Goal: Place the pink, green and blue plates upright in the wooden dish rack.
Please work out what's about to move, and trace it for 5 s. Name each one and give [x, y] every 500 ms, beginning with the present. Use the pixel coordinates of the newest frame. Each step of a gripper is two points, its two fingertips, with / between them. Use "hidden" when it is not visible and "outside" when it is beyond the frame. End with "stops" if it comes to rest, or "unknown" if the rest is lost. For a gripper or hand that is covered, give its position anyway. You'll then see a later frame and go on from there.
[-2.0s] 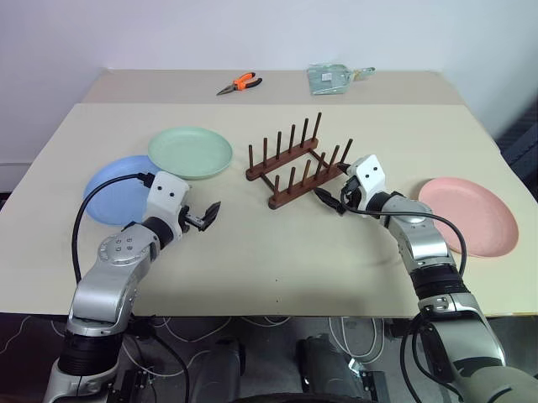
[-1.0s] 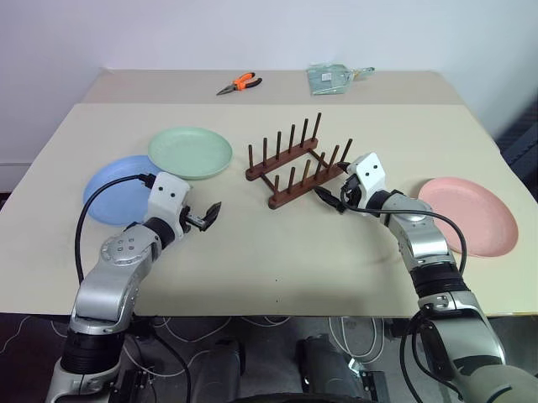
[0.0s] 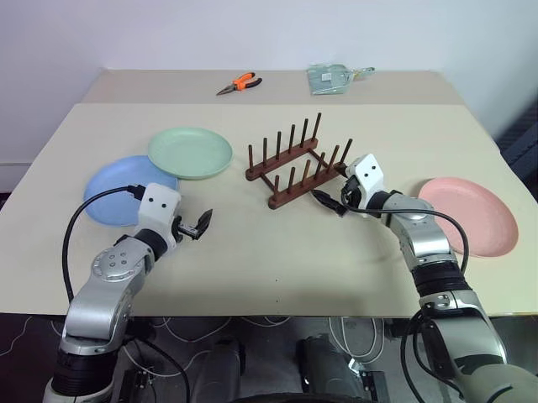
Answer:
wooden dish rack: [298, 166] [298, 166] [298, 166] [298, 166] [298, 166] [298, 166] [302, 166] [309, 168] [326, 191] [328, 204] [331, 192]
left gripper: [212, 209]/[171, 193] [211, 209]/[171, 194] [211, 208]/[171, 193] [212, 208]/[171, 193] [219, 203]/[182, 185] [246, 210]/[215, 187] [285, 218]/[266, 197] [294, 207]/[285, 197] [291, 231]/[284, 211] [281, 248]/[276, 224] [281, 233]/[277, 223]
right gripper: [310, 191]/[334, 166] [308, 192]/[332, 169] [308, 191]/[330, 167] [308, 191]/[331, 166] [322, 187]/[347, 165] [330, 193]/[357, 173] [328, 211]/[355, 188] [335, 214]/[364, 191] [357, 230]/[387, 206] [367, 244]/[386, 228] [366, 230]/[370, 226]

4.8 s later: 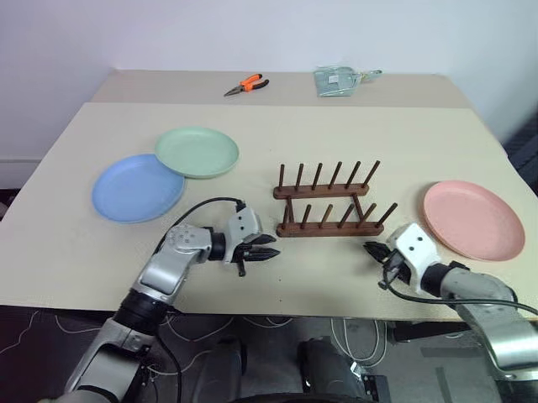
wooden dish rack: [331, 205] [330, 174] [330, 172] [330, 171] [330, 171] [335, 170] stops
pink plate: [474, 221] [465, 216] [466, 216] [468, 165] [435, 85] [373, 117] [405, 84] [392, 113] [393, 139] stops
green plate: [197, 152] [191, 154] [190, 153] [190, 153] [190, 153] [192, 152] [192, 152] [192, 152] [192, 152] [193, 150] [229, 131]
left gripper: [281, 253]/[277, 239] [282, 203]/[276, 199] [271, 208]/[264, 200] [286, 212]/[279, 201] [297, 204]/[291, 193] [295, 196]/[289, 185] [296, 199]/[290, 187] [296, 199]/[290, 187] [295, 198]/[275, 168] [178, 136]/[141, 137] [207, 125]/[181, 126]
right gripper: [363, 245]/[367, 242] [371, 207]/[375, 203] [413, 216]/[428, 207] [425, 178]/[440, 170] [411, 100]/[434, 98] [375, 116]/[398, 114] [409, 79]/[433, 81] [397, 104]/[417, 106] [414, 93]/[435, 90] [334, 140]/[363, 87] [311, 152]/[334, 105]

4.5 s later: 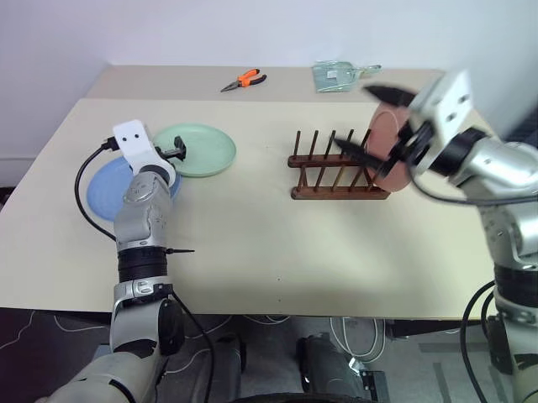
pink plate: [396, 141] [395, 140] [394, 138] [393, 137] [402, 138] [409, 140] [410, 141] [407, 140] [405, 139] [404, 140] [409, 141]
green plate: [193, 150] [229, 131] [265, 111] [292, 98] [330, 85] [345, 83] [343, 99] [346, 118] [349, 137] stops
blue plate: [134, 187] [132, 187] [130, 187] [129, 186] [129, 186] [129, 186] [128, 187] [126, 187] [124, 188] [154, 163] [195, 131]
left gripper: [178, 136]/[141, 137] [207, 125]/[181, 126] [236, 113]/[221, 115] [259, 106]/[253, 107] [227, 93]/[205, 92] [248, 140]/[225, 129] [269, 176]/[245, 160] [248, 158]/[213, 147] [227, 140]/[181, 134] [175, 132]/[145, 133] [170, 123]/[157, 124]
right gripper: [334, 140]/[363, 87] [311, 152]/[334, 105] [288, 164]/[306, 122] [274, 165]/[281, 142] [310, 133]/[324, 123] [331, 109]/[352, 107] [339, 99]/[369, 90] [347, 93]/[387, 69] [356, 86]/[406, 49] [296, 134]/[330, 86] [262, 183]/[280, 137]

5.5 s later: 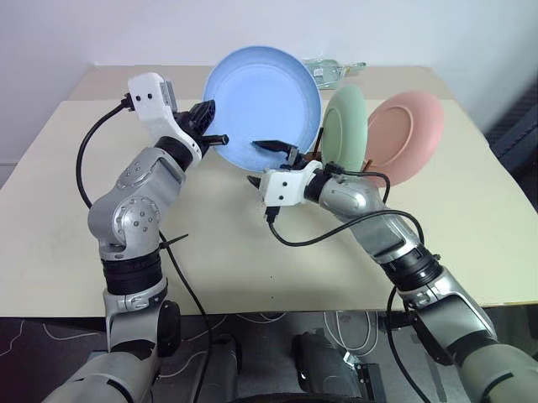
blue plate: [262, 109] [275, 100] [291, 103] [303, 113] [308, 121] [323, 131] [329, 137] [331, 138] [330, 139] [329, 139] [324, 138]
left gripper: [214, 100]/[208, 102] [135, 47]/[105, 58] [191, 118]/[160, 113] [257, 189]/[233, 169] [263, 196]/[240, 175] [267, 197]/[245, 175] [277, 201]/[258, 178] [282, 204]/[264, 180] [279, 204]/[261, 180] [284, 211]/[267, 185] [286, 217]/[270, 189]
right gripper: [247, 176]/[252, 142] [256, 152]/[259, 137] [275, 124]/[287, 122] [290, 109]/[309, 110] [295, 94]/[321, 84] [374, 77]/[419, 56] [445, 114]/[476, 100] [426, 148]/[435, 136] [458, 124]/[472, 116] [390, 160]/[398, 154] [340, 175]/[344, 171]

